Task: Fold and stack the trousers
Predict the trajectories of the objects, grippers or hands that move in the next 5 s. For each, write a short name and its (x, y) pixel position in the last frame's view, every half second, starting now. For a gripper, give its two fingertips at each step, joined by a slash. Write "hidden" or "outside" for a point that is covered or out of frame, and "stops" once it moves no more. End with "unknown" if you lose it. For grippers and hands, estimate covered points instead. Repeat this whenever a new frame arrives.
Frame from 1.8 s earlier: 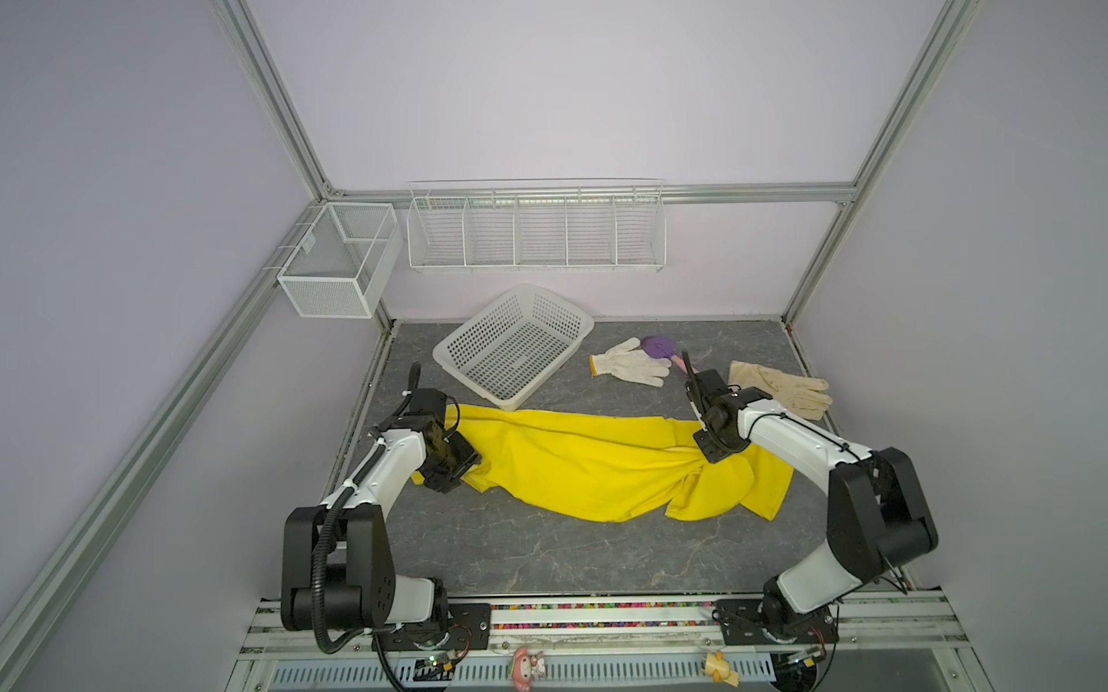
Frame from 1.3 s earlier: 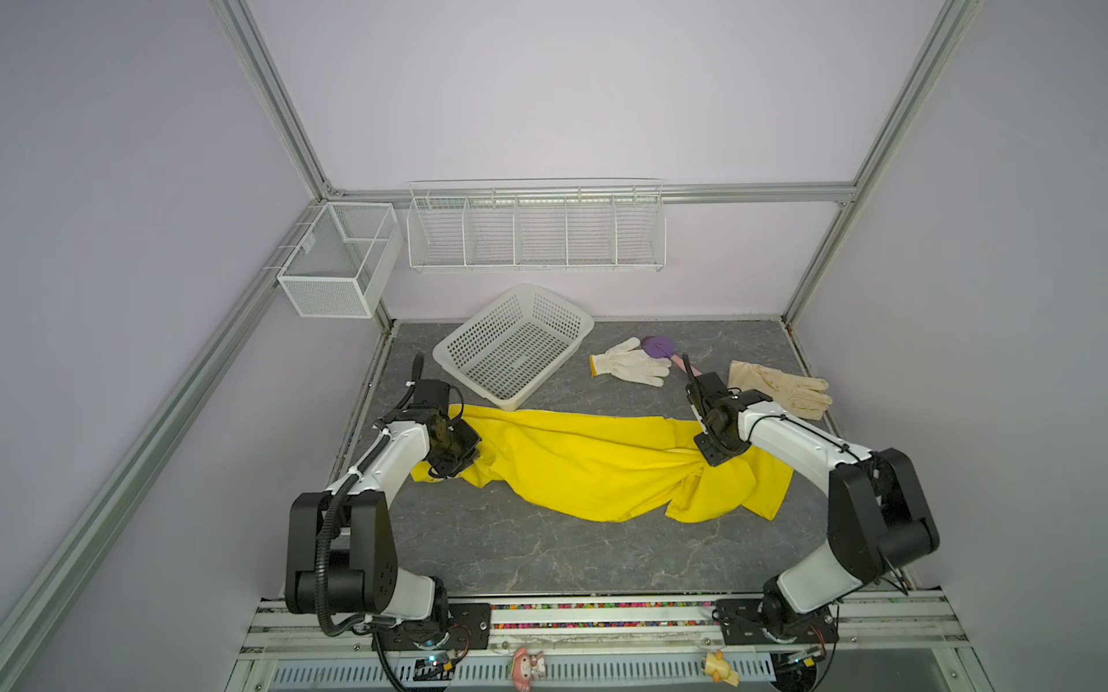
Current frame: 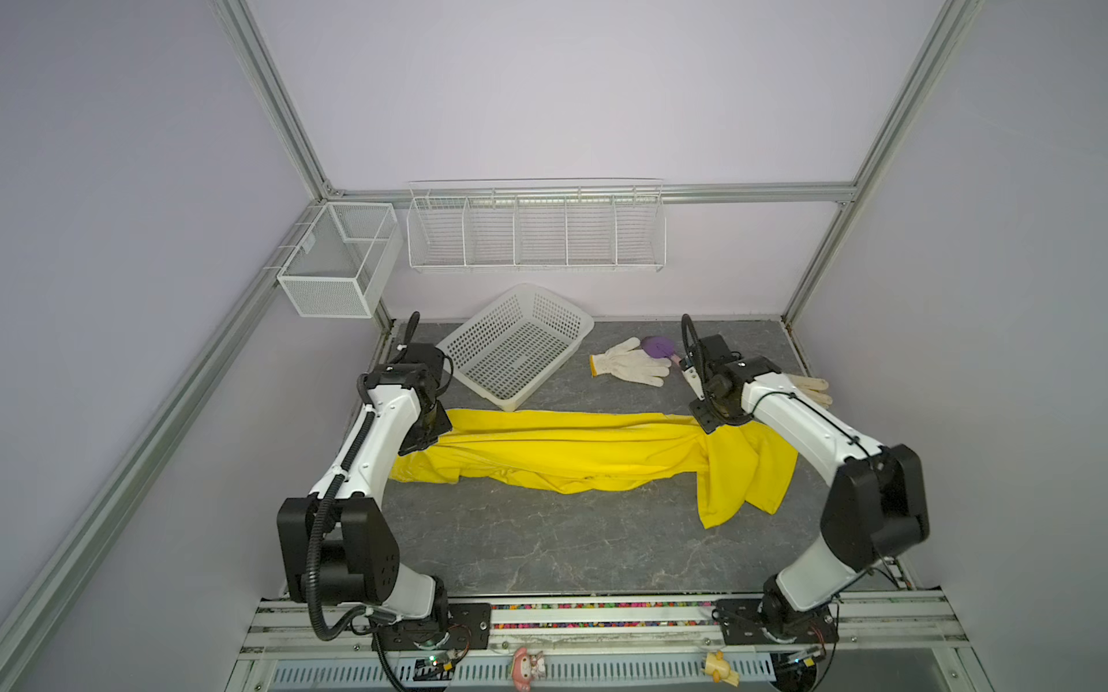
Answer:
yellow trousers: (606, 453) (599, 457) (599, 457) (599, 456) (598, 455) (594, 453) (595, 454) (600, 470) (602, 486) stops
robot's left gripper: (420, 444)/(421, 444) (411, 432)/(411, 432) (406, 429)/(407, 428) (406, 428)/(406, 427) (408, 430)/(408, 429) (407, 430)/(407, 430) (398, 452)/(399, 452) (407, 493)/(408, 493) (397, 517)/(398, 516) (387, 497)/(409, 474) (430, 477)/(452, 455)
robot's right gripper: (705, 421)/(727, 407) (719, 474)/(738, 453) (697, 510)/(708, 484) (696, 529)/(706, 506) (706, 518)/(711, 511) (732, 500)/(733, 498) (797, 488)/(798, 486) (807, 541)/(808, 535) (798, 559)/(800, 537) (725, 479)/(745, 456) (711, 467)/(740, 468)

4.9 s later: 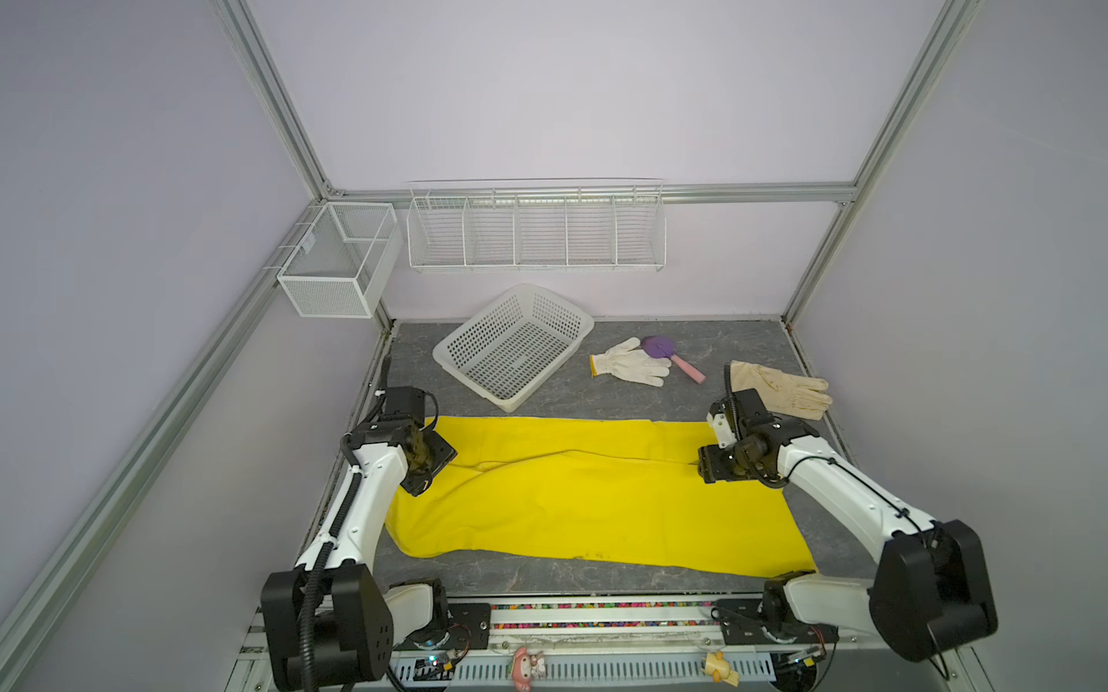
robot's left gripper: (424, 480)/(446, 457) (445, 473)/(466, 453) (445, 483)/(469, 463) (441, 492)/(466, 473) (435, 499)/(461, 481) (409, 490)/(438, 470) (367, 507)/(396, 479) (347, 513)/(373, 481) (364, 520)/(377, 504) (346, 508)/(347, 507) (345, 537)/(366, 516)
robot's right gripper: (700, 471)/(729, 469) (753, 453)/(785, 462) (761, 461)/(787, 471) (781, 452)/(785, 453) (792, 426)/(811, 426) (743, 434)/(763, 439) (759, 464)/(780, 472) (742, 434)/(764, 441) (679, 481)/(701, 483) (688, 493)/(710, 495) (699, 491)/(721, 494)

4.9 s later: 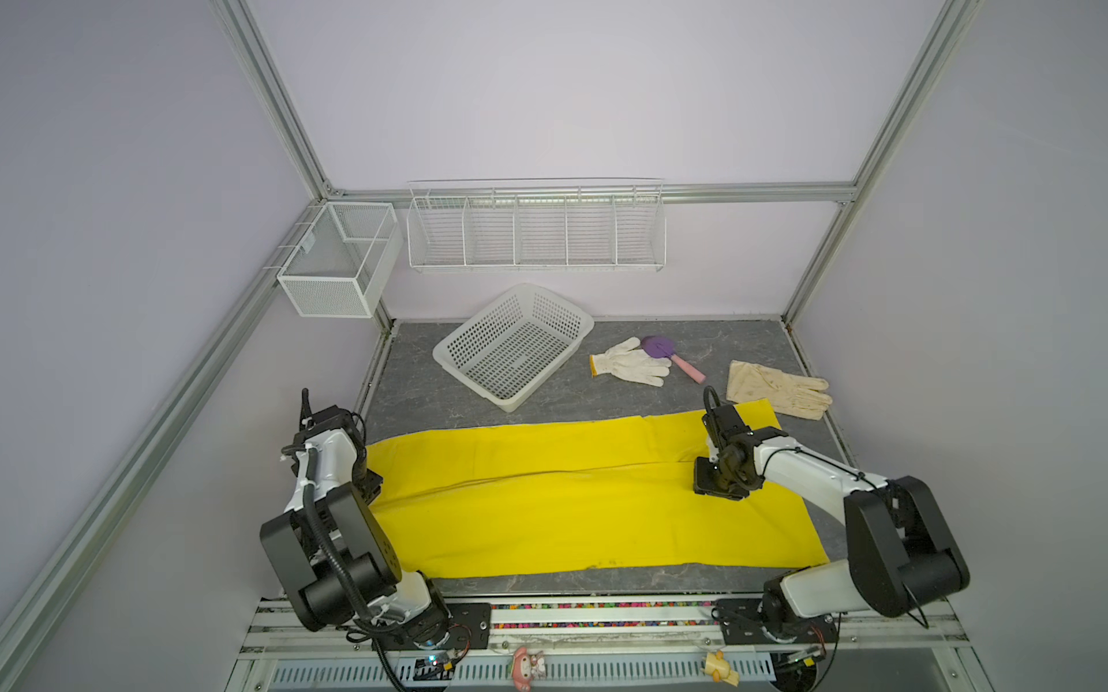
robot's left gripper: (343, 527)/(359, 511) (337, 516)/(362, 488) (391, 515)/(406, 493) (381, 519)/(404, 493) (366, 488)/(393, 460) (387, 533)/(404, 499) (400, 551)/(415, 519) (383, 551)/(401, 518) (369, 506)/(386, 475) (406, 473)/(419, 455) (408, 437)/(421, 421)
robot's right gripper: (696, 489)/(717, 492) (710, 503)/(734, 507) (677, 479)/(699, 479) (675, 477)/(699, 478) (647, 428)/(671, 424) (636, 435)/(658, 429) (660, 430)/(684, 428) (663, 427)/(687, 427) (607, 434)/(627, 426) (597, 453)/(616, 443) (605, 438)/(625, 427)

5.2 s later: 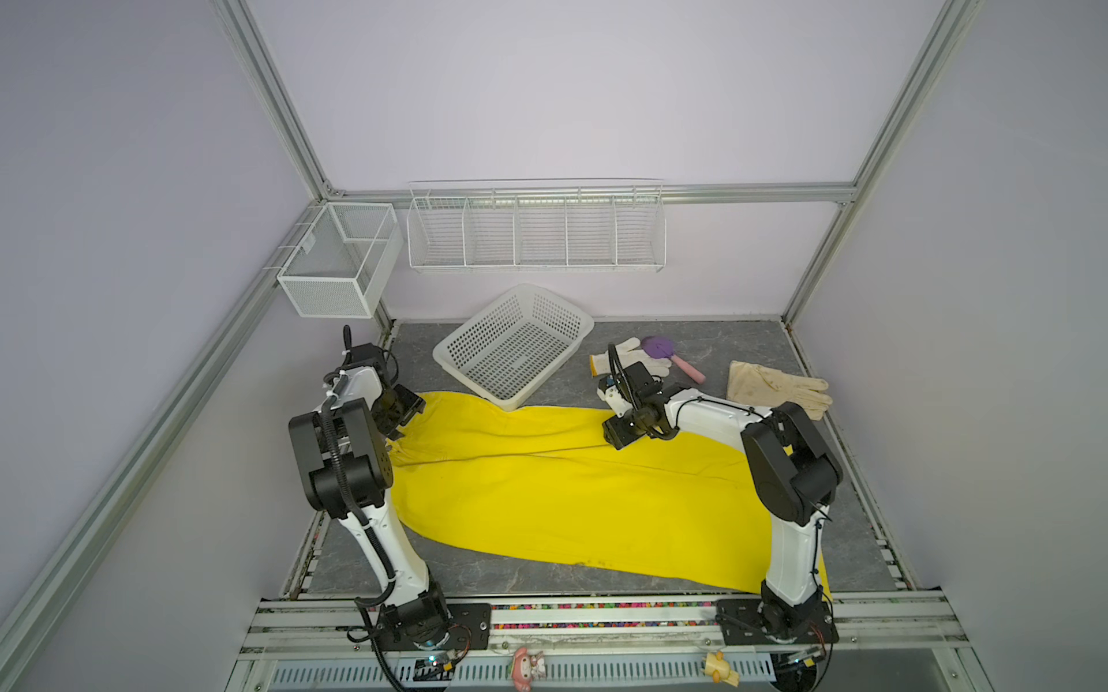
robot's left gripper: (404, 432)/(421, 412) (406, 436)/(423, 419) (423, 426)/(440, 412) (421, 431)/(437, 419) (420, 434)/(437, 421) (409, 426)/(431, 410) (385, 441)/(413, 422) (369, 472)/(393, 453) (371, 506)/(392, 487) (363, 530)/(375, 516) (368, 487)/(371, 485)
robot's right gripper: (605, 438)/(624, 426) (503, 501)/(511, 474) (468, 548)/(473, 519) (466, 546)/(467, 539) (466, 576)/(466, 570) (471, 588)/(473, 565) (435, 541)/(444, 518) (425, 550)/(429, 539) (437, 557)/(443, 543) (476, 474)/(486, 461) (513, 472)/(527, 457)

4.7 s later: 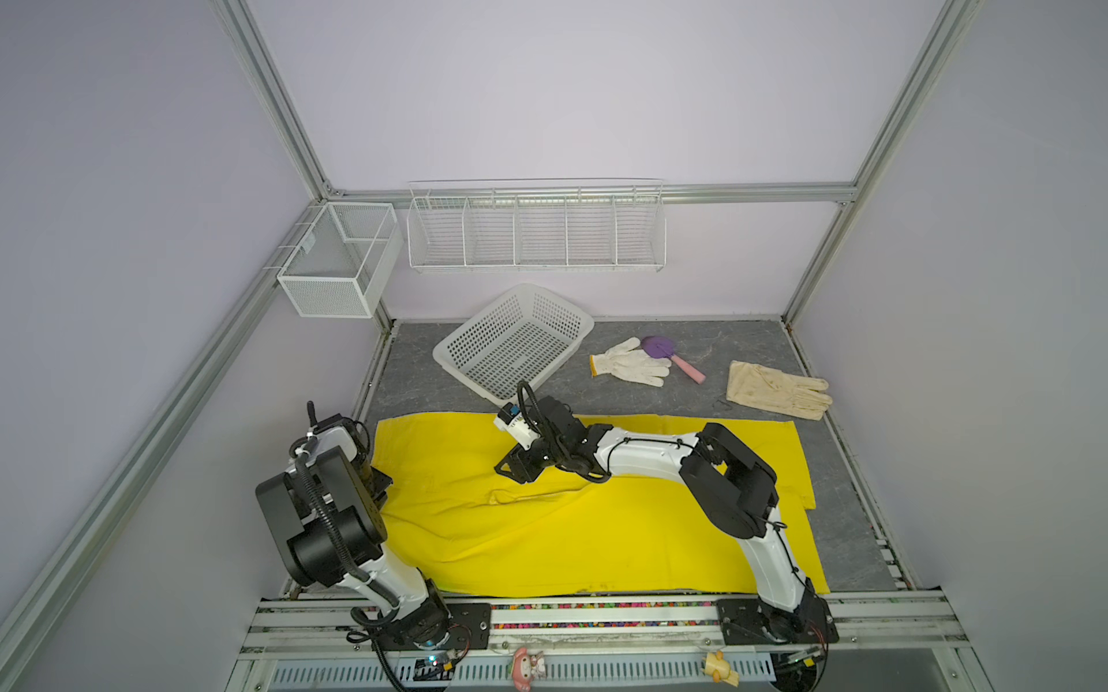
robot's left gripper: (369, 521)/(374, 515) (373, 472)/(380, 468) (387, 458)/(412, 442) (351, 528)/(368, 505) (373, 532)/(387, 509) (385, 506)/(393, 494) (378, 484)/(378, 484) (352, 513)/(353, 513) (341, 539)/(357, 523) (354, 544)/(368, 520) (345, 528)/(346, 527)
robot's right gripper: (495, 470)/(508, 457) (519, 465)/(533, 451) (527, 467)/(541, 454) (544, 457)/(558, 443) (557, 464)/(572, 451) (561, 467)/(576, 453) (564, 466)/(579, 454) (568, 461)/(584, 450) (574, 456)/(590, 445) (578, 442)/(594, 430) (606, 453)/(622, 440)

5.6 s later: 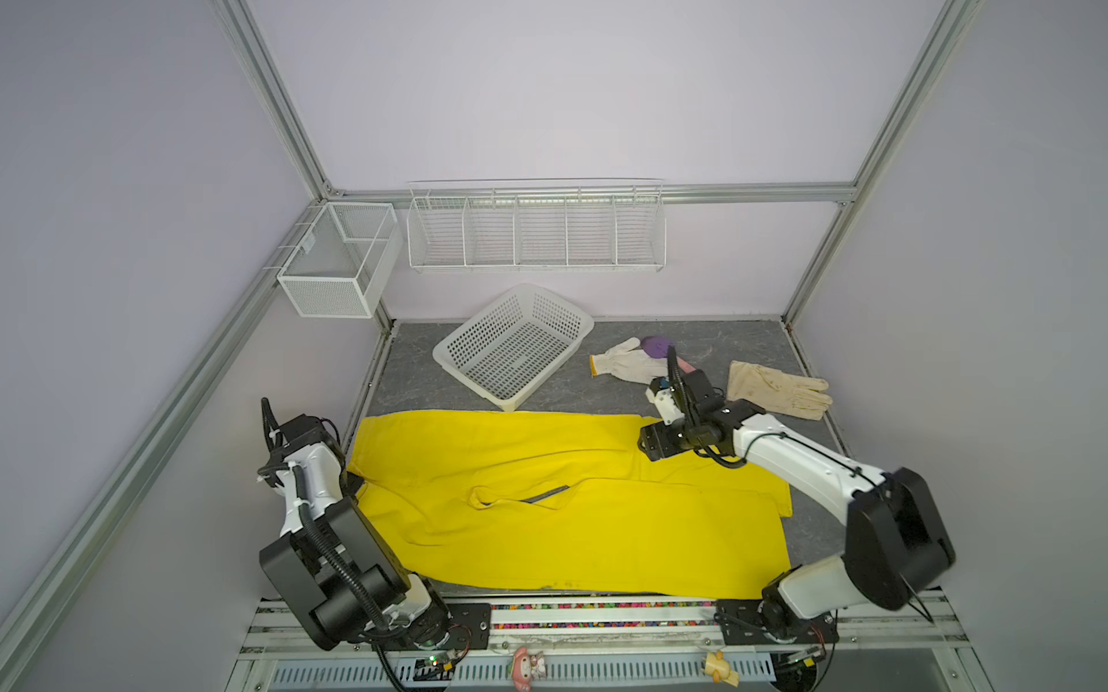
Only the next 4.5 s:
robot's left gripper: (336, 520)/(337, 519) (332, 533)/(341, 518) (353, 503)/(367, 474) (404, 437)/(415, 413) (405, 411)/(411, 388) (411, 420)/(420, 401) (415, 414)/(415, 413) (410, 407)/(410, 407) (404, 421)/(405, 421) (401, 436)/(401, 436)
robot's right gripper: (639, 446)/(669, 437) (708, 470)/(749, 481) (724, 434)/(763, 449) (724, 423)/(763, 440) (731, 424)/(768, 445) (736, 418)/(773, 442) (734, 425)/(767, 449) (734, 427)/(761, 449) (725, 424)/(750, 446) (727, 425)/(743, 441)

